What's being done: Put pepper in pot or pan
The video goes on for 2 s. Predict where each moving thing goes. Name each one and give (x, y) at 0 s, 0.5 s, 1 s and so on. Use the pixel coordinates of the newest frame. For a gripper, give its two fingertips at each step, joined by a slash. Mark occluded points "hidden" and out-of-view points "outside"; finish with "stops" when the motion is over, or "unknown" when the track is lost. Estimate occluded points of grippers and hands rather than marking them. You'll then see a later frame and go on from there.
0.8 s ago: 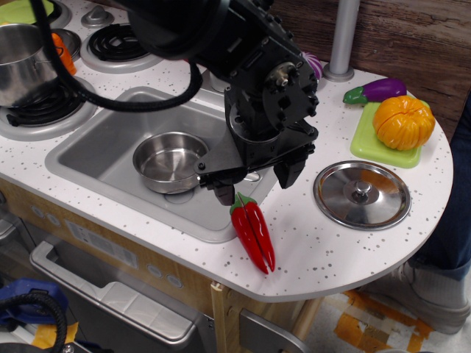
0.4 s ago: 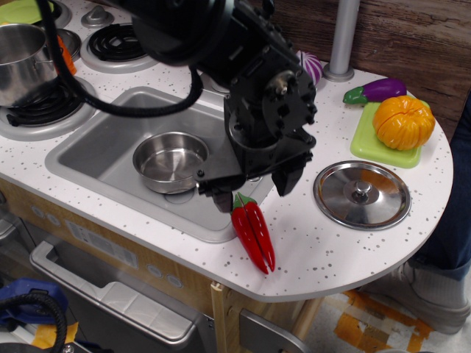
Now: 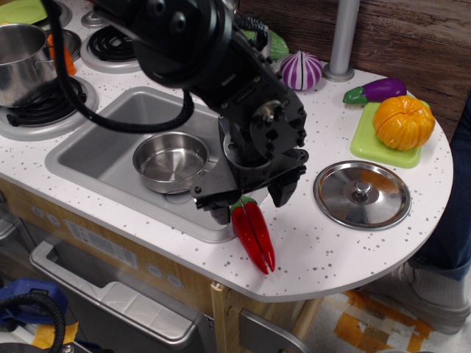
red chili pepper: (252, 232) (257, 231) (225, 200) (178, 142) (173, 162)
black robot gripper: (223, 223)/(279, 206) (233, 236)/(276, 220) (203, 204)/(244, 195) (159, 142)/(197, 138) (146, 136)/(187, 129)

